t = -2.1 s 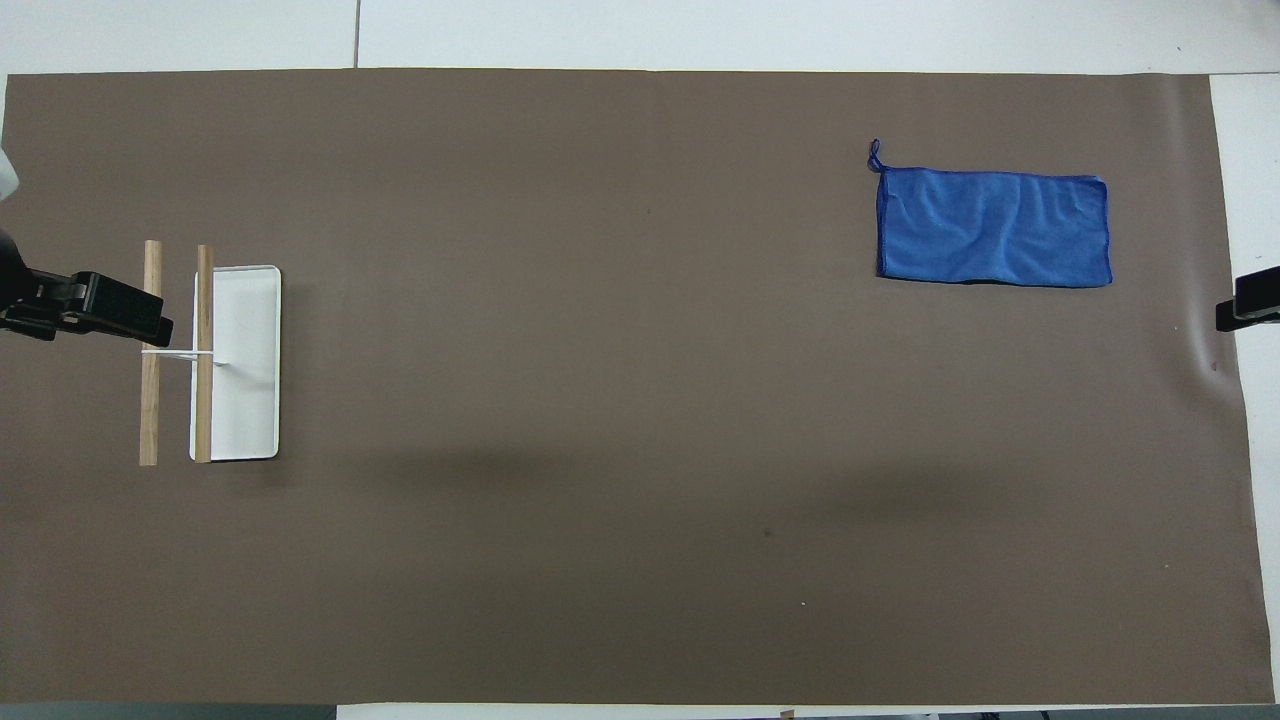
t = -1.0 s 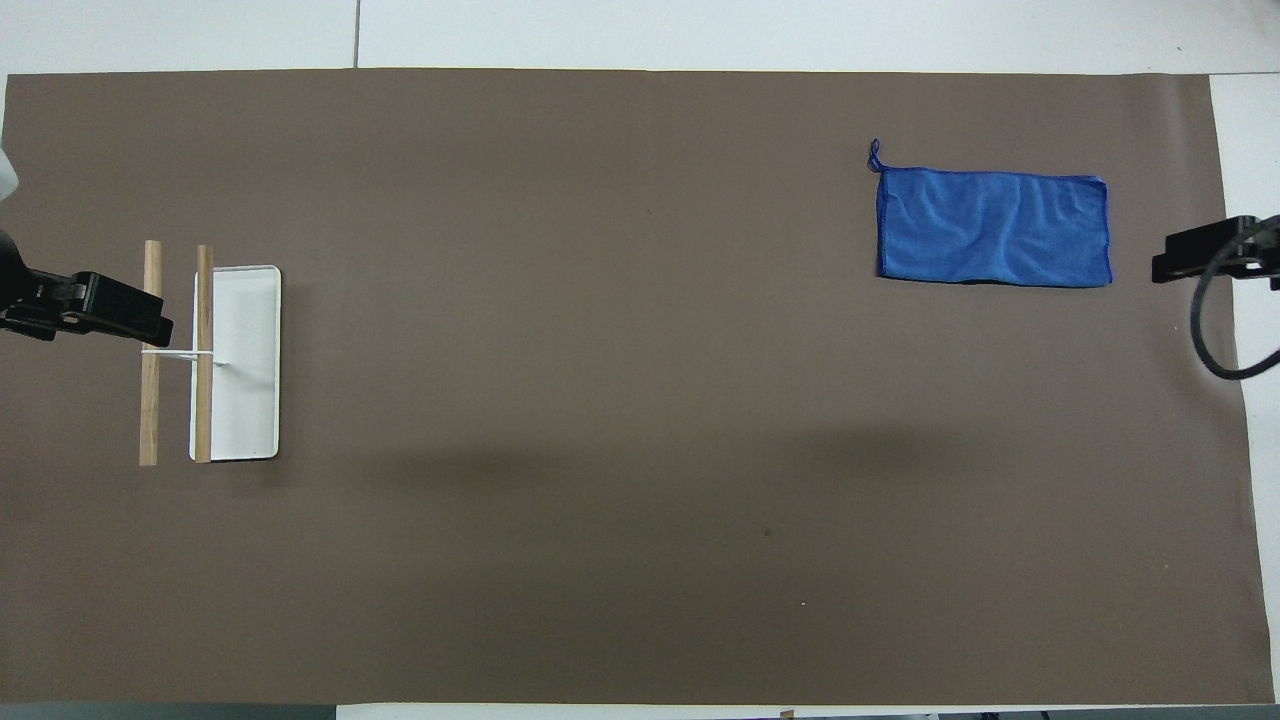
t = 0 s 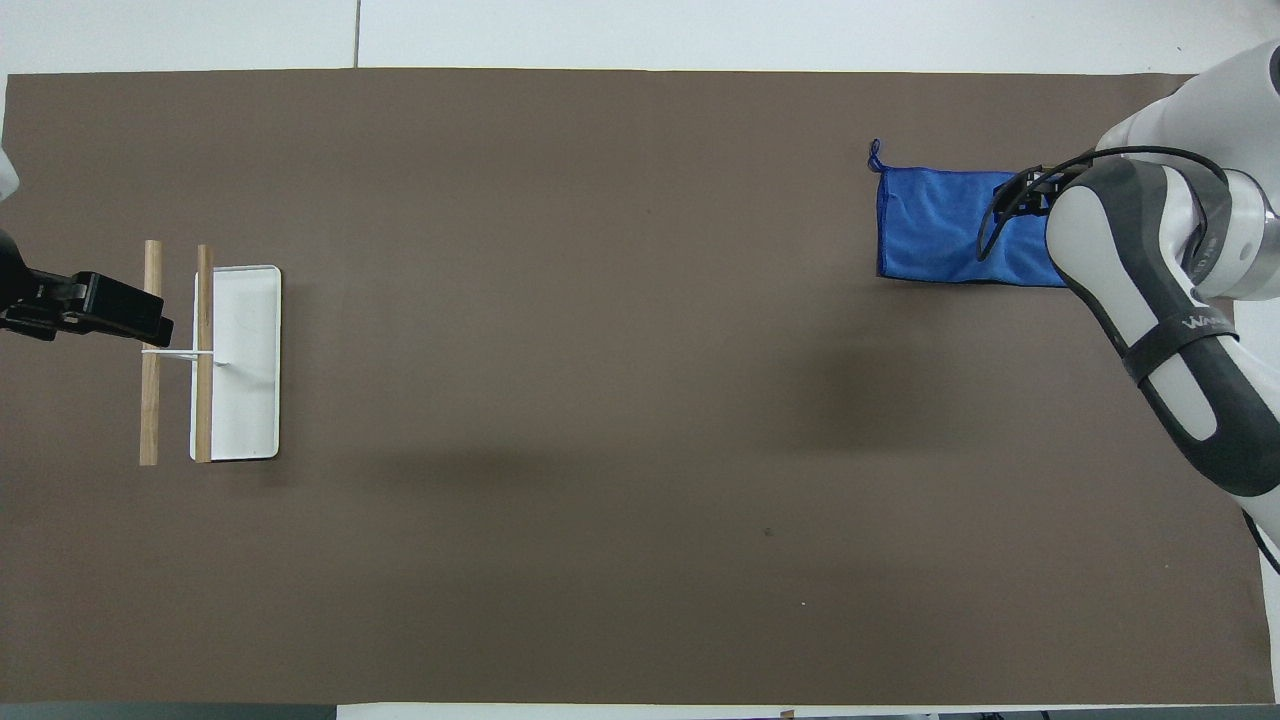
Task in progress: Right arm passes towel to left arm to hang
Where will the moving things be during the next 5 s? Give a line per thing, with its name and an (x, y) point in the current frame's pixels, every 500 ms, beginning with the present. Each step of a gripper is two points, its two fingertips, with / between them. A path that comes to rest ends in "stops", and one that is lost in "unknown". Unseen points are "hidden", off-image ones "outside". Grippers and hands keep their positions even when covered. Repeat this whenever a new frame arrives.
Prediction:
blue towel: (994, 228) (994, 228) (992, 228) (981, 232) (959, 235) (886, 226) (703, 260) (527, 292) (440, 290) stops
robot's left gripper: (160, 333)/(52, 328) (160, 333)/(52, 328) (160, 333)/(52, 328) (160, 333)/(52, 328) (160, 333)/(52, 328) (160, 333)/(52, 328) (160, 333)/(52, 328) (165, 347)/(57, 340) (217, 331)/(121, 349) (318, 253)/(268, 330) (346, 225)/(325, 323)
robot's right gripper: (1069, 220)/(997, 215) (1046, 229)/(989, 224) (1025, 243)/(973, 238) (1006, 241)/(992, 240) (995, 223)/(991, 222) (920, 197)/(916, 196) (729, 229)/(725, 226) (551, 252)/(547, 248) (466, 249)/(462, 245) stops

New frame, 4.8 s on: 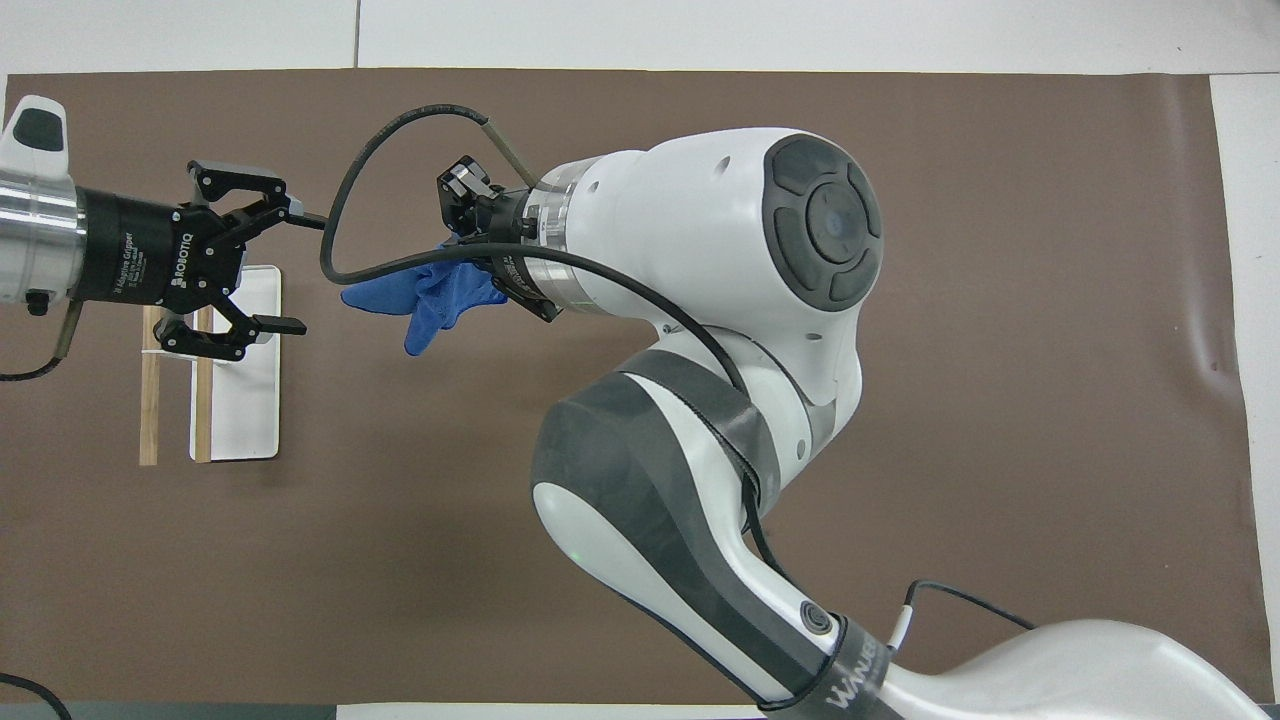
blue towel: (432, 294) (438, 292) (438, 291) (440, 284) (421, 279) (349, 283) (314, 297) (319, 260) (267, 286) (214, 266) (161, 274)
robot's left gripper: (326, 227)/(300, 321) (371, 231)/(354, 326) (392, 256)/(387, 290) (383, 270)/(383, 272) (360, 262)/(360, 265) (305, 234)/(304, 236) (263, 229)/(261, 230) (220, 223)/(219, 224) (180, 232)/(178, 233) (88, 229)/(86, 230) outside
robot's right gripper: (459, 249)/(456, 245) (462, 248)/(458, 244) (462, 248)/(459, 244) (463, 247)/(459, 243) (481, 257)/(450, 217) (576, 224)/(500, 151) (813, 181)/(731, 145) (983, 190)/(891, 173) (1144, 195)/(1040, 185) (1278, 255)/(1160, 243) (1262, 327)/(1150, 317)

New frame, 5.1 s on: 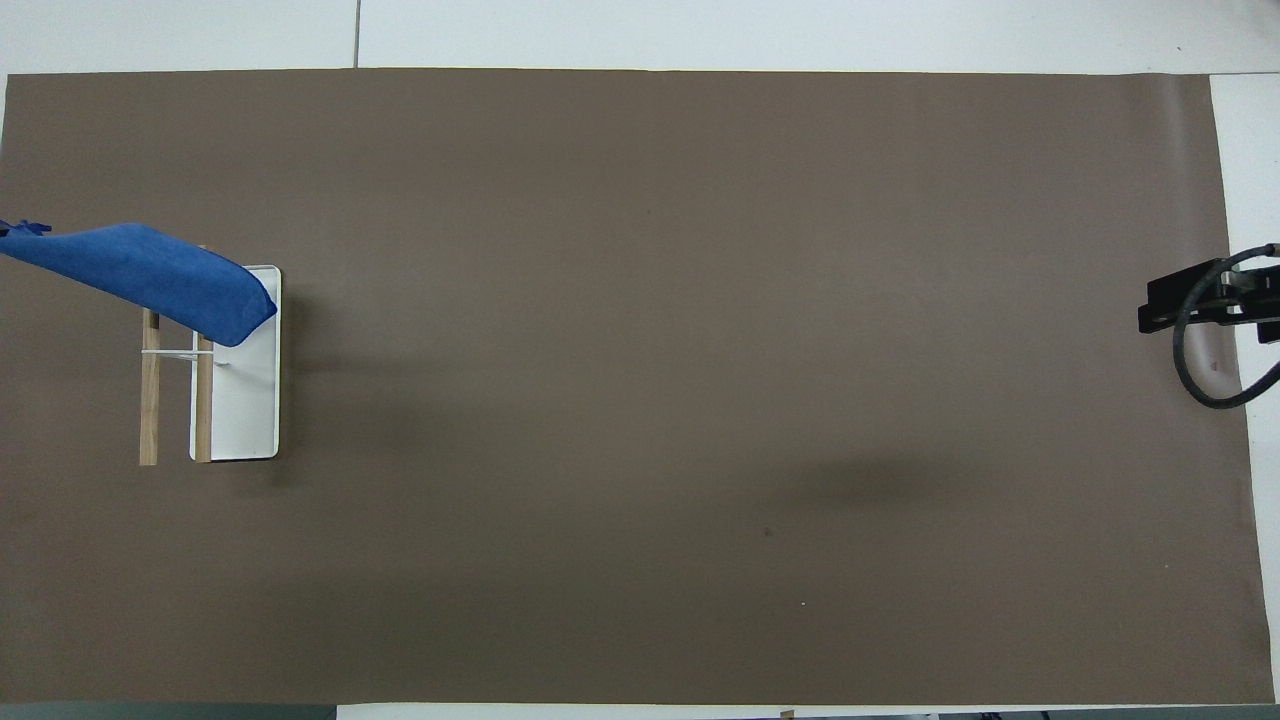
blue towel: (152, 276) (157, 274) (173, 287) (193, 304) (210, 312) (197, 312) (142, 309) (150, 302) (152, 304) stops
robot's left gripper: outside (8, 223)/(7, 225) (37, 252)/(36, 255) (57, 262)/(58, 264) (92, 281)/(93, 283) (45, 286)/(46, 288) outside outside (1, 308)/(2, 310) (2, 328)/(3, 330) (7, 331)/(10, 338)

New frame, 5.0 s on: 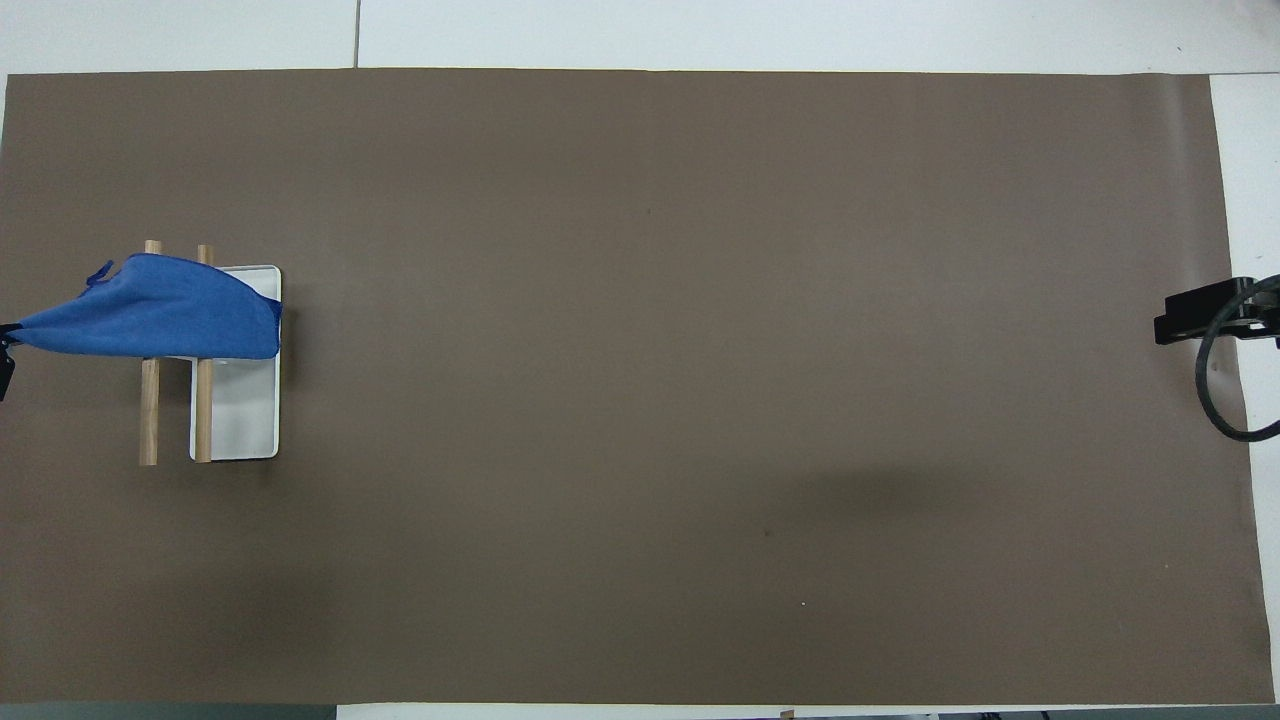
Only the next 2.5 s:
blue towel: (160, 310) (195, 310) stops
robot's left gripper: (6, 331)/(11, 338) outside/(21, 370) (1, 252)/(9, 340) (151, 206)/(103, 280) (210, 217)/(118, 260) (175, 269)/(62, 282)

